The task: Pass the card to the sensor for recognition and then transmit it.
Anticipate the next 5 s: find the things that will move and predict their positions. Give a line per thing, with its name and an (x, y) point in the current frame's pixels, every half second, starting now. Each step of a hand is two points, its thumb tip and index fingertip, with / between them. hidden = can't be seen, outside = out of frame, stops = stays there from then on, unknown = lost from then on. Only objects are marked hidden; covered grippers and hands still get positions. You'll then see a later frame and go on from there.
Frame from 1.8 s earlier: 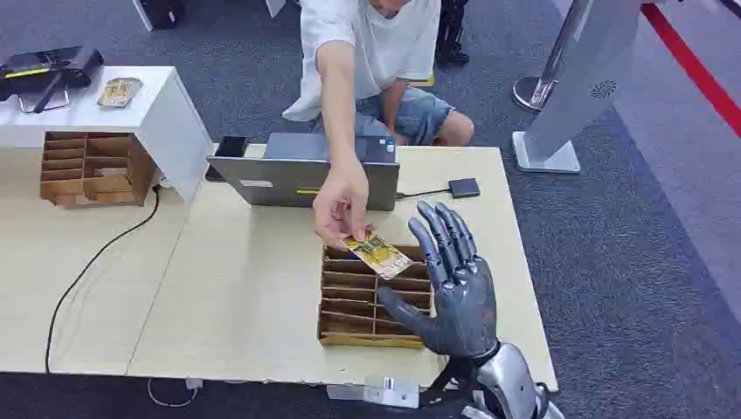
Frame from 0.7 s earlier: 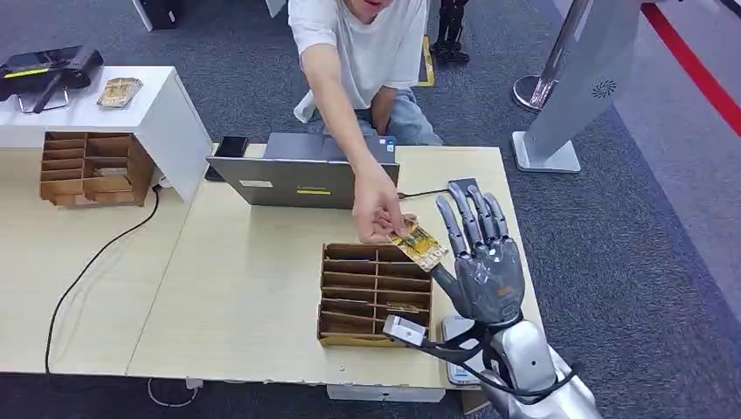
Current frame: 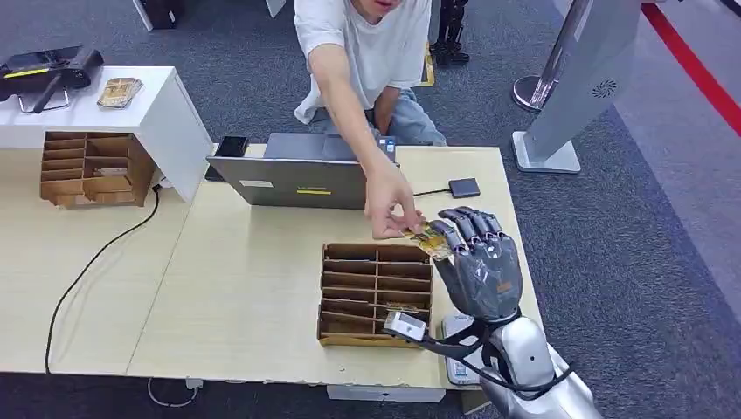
yellow printed card: (433, 241) (434, 240) (435, 240) (435, 257) (472, 286) (477, 294) (481, 304) (488, 315) (496, 322) (495, 328) (490, 332)
grey robot hand: (437, 253)/(432, 223) (435, 249)/(431, 228) (434, 244)/(431, 233) (446, 266)/(443, 256) (476, 292)/(477, 279) (480, 299)/(484, 285) (486, 308)/(490, 293) (495, 318)/(498, 303) (502, 325)/(507, 308) (501, 330)/(507, 312) (495, 334)/(501, 314)
human hand on the left: (417, 230)/(409, 235) (427, 141)/(429, 140) (438, 52)/(449, 45) (353, 118)/(348, 123) (198, 112)/(203, 124) outside outside outside outside outside outside
human hand on the right: outside outside outside outside (448, 135)/(459, 137) (416, 126)/(424, 130) (383, 127)/(390, 133) (347, 132)/(354, 138) (326, 126)/(334, 135) stops

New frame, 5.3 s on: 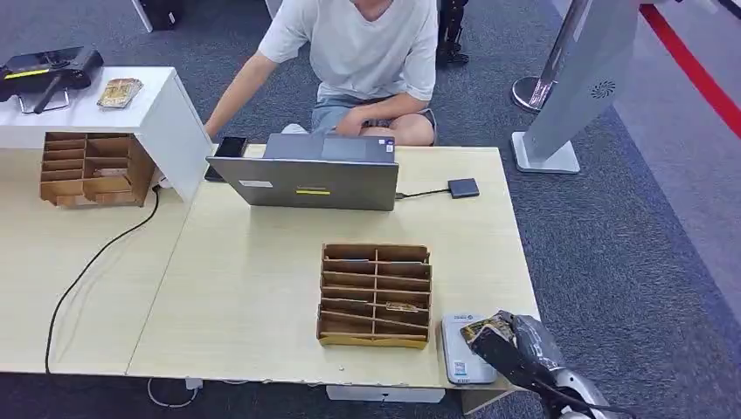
yellow printed card: (487, 333) (486, 334) (486, 331) (487, 319) (486, 303) (488, 287) (490, 271) (481, 248) (465, 220) (439, 197) (375, 160)
grey robot hand: (493, 334)/(499, 315) (492, 335)/(496, 316) (492, 332)/(497, 312) (491, 322)/(498, 303) (489, 308)/(496, 290) (491, 293)/(497, 277) (493, 279)/(498, 263) (484, 256)/(488, 241) (470, 227)/(472, 212) (436, 203)/(439, 188) (392, 215)/(413, 156)
human hand on the left: outside outside outside outside outside outside (254, 91)/(237, 64) (304, 110)/(291, 106) (387, 140)/(379, 178) (416, 175)/(415, 200) (362, 150)/(372, 170)
human hand on the right: (337, 130)/(344, 138) (333, 128)/(340, 138) (339, 129)/(346, 138) (343, 130)/(350, 138) (343, 130)/(350, 138) (343, 130)/(350, 138) (343, 130)/(350, 138) outside outside outside (354, 130)/(359, 138)

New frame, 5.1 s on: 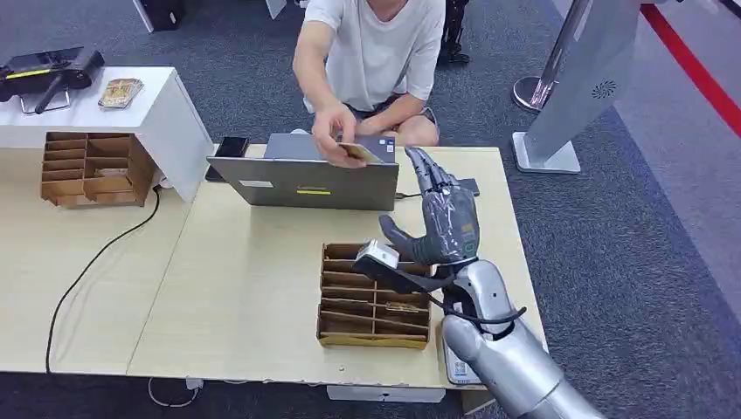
grey robot hand: (383, 219)/(409, 149) (374, 230)/(404, 150) (370, 252)/(402, 161) (379, 307)/(413, 210) (367, 344)/(405, 248) (350, 365)/(380, 286) (367, 358)/(376, 292) (378, 352)/(384, 288) (389, 347)/(392, 283) (394, 340)/(396, 283) (398, 333)/(400, 284)
human hand on the left: (347, 142)/(360, 162) (341, 134)/(343, 145) (337, 127)/(331, 132) (343, 122)/(335, 130) (349, 114)/(342, 123) stops
human hand on the right: (354, 130)/(359, 138) (345, 128)/(346, 137) (338, 127)/(335, 136) (334, 126)/(330, 135) (328, 124)/(324, 133) stops

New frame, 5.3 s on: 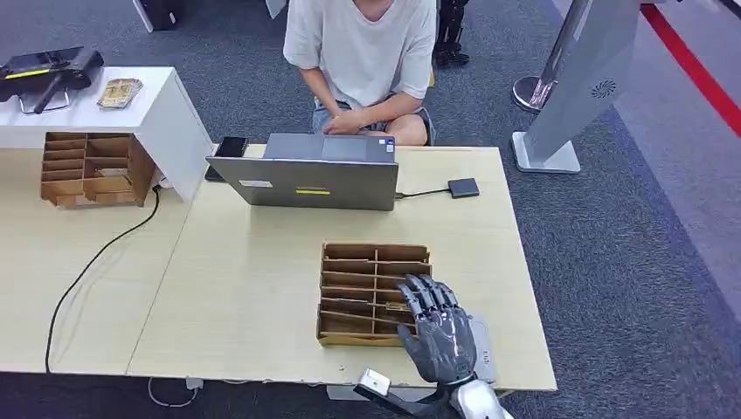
yellow printed card: (402, 308) (402, 308) (402, 308) (402, 308) (402, 308) (397, 310) (392, 307) (387, 302) (386, 296) (390, 294) (396, 285)
grey robot hand: (401, 329)/(402, 285) (402, 329)/(403, 288) (401, 326)/(401, 287) (400, 325)/(398, 290) (400, 319)/(395, 302) (399, 316)/(395, 304) (392, 315)/(389, 303) (384, 315)/(381, 301) (382, 311)/(377, 301) (386, 311)/(382, 300) (390, 305)/(387, 292)

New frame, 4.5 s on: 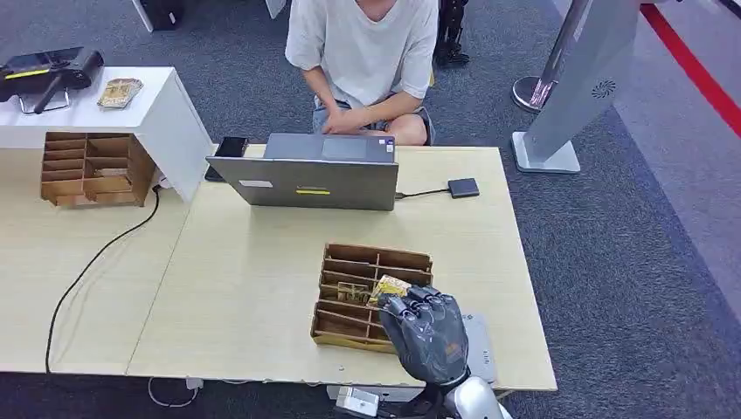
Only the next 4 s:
yellow printed card: (390, 294) (396, 285) (401, 275) (402, 257) (397, 224) (388, 197) (357, 192) (326, 177) (326, 118)
grey robot hand: (386, 311)/(382, 300) (390, 305)/(387, 292) (394, 298)/(393, 285) (395, 280)/(395, 266) (391, 245)/(392, 231) (382, 215)/(383, 200) (354, 212)/(353, 185) (322, 234)/(331, 157) (292, 260)/(319, 165)
human hand on the left: (343, 116)/(336, 125) (338, 103)/(332, 122) (333, 90)/(328, 120) (346, 99)/(336, 133) (385, 143)/(363, 171) (410, 178)/(380, 201) (373, 180)/(356, 199) (339, 165)/(323, 177) (329, 111)/(321, 120)
human hand on the right: (328, 123)/(324, 132) (331, 123)/(327, 132) (335, 124)/(330, 133) (339, 124)/(334, 133) (344, 125)/(340, 133) (347, 125)/(344, 133) (346, 125)/(342, 134) (342, 125)/(338, 133) (332, 112)/(326, 123)

